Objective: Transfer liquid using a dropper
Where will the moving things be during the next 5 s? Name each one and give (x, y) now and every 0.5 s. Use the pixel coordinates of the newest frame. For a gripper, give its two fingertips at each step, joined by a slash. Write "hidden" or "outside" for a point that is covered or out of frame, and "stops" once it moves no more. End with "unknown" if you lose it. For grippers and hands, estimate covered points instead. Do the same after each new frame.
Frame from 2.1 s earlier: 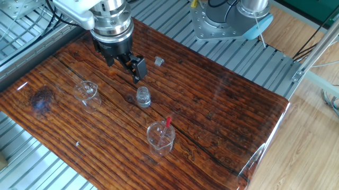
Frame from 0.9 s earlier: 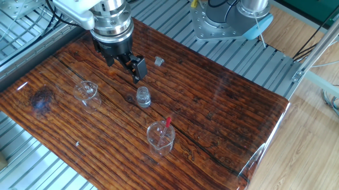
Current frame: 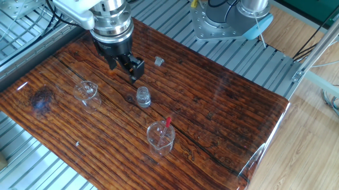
gripper: (125, 76)/(124, 75) (121, 80)/(120, 80) (124, 85)/(124, 85) (142, 96)/(141, 96) (166, 94)/(166, 94) (176, 102)/(167, 99) (180, 118)/(158, 110) (180, 121)/(154, 111) (177, 120)/(157, 112) (177, 119)/(158, 110) (174, 119)/(157, 110)

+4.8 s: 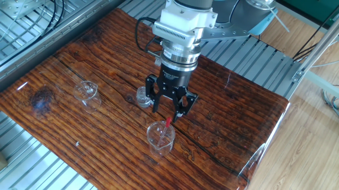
gripper: (175, 119)/(157, 110) (175, 119)/(157, 110) (175, 121)/(158, 112) (176, 119)/(158, 110) (179, 119)/(160, 110) (183, 118)/(164, 110) (182, 122)/(162, 115) (176, 129)/(158, 121) (175, 125)/(158, 118) (177, 125)/(161, 118) (178, 126)/(164, 119)

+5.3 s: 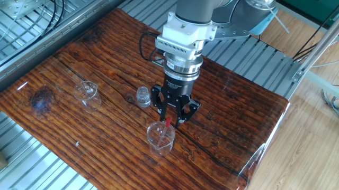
gripper: (177, 126)/(163, 119) (175, 125)/(161, 118) (174, 125)/(162, 119) (174, 125)/(162, 120) (173, 125)/(162, 120) (172, 124)/(162, 120) (173, 125)/(163, 120) (172, 125)/(164, 121) (171, 124)/(165, 121) (168, 123)/(167, 122) (170, 125)/(169, 125)

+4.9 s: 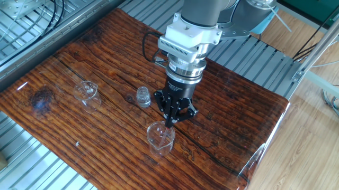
glass dropper with red bulb: (165, 134) (166, 130) (168, 124) (167, 116) (163, 103) (158, 91) (151, 79) (145, 76) (142, 77) stops
gripper: (170, 125)/(169, 125) (171, 122)/(170, 122) (174, 113)/(173, 112) (175, 104)/(175, 104) (166, 88)/(165, 87) (162, 75)/(161, 74) (153, 64)/(152, 64) (147, 62)/(146, 62) (143, 65)/(142, 65) stops

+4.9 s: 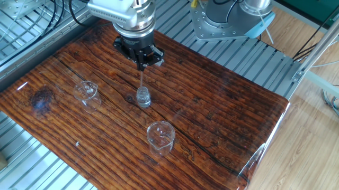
glass dropper with red bulb: (141, 80) (142, 80) (142, 81) (142, 82) (142, 84) (142, 86) (142, 87) (142, 88) (142, 89) stops
gripper: (143, 67)/(142, 67) (143, 67)/(143, 67) (143, 68)/(143, 68) (142, 70)/(141, 70) (142, 73)/(141, 73) (142, 75)/(142, 75) (143, 77)/(143, 77) (142, 79)/(142, 78) (142, 81)/(141, 81) (142, 84)/(142, 83) (144, 85)/(143, 85)

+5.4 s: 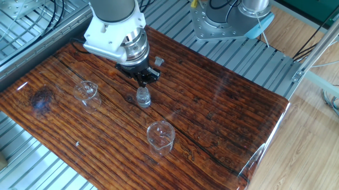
gripper: (146, 84)/(142, 83) (148, 86)/(139, 83) (153, 86)/(137, 82) (154, 87)/(137, 83) (152, 83)/(135, 79) (151, 78)/(136, 75) (149, 78)/(137, 74) (149, 78)/(138, 75) (150, 78)/(140, 75) (151, 77)/(143, 74) (151, 78)/(143, 75)

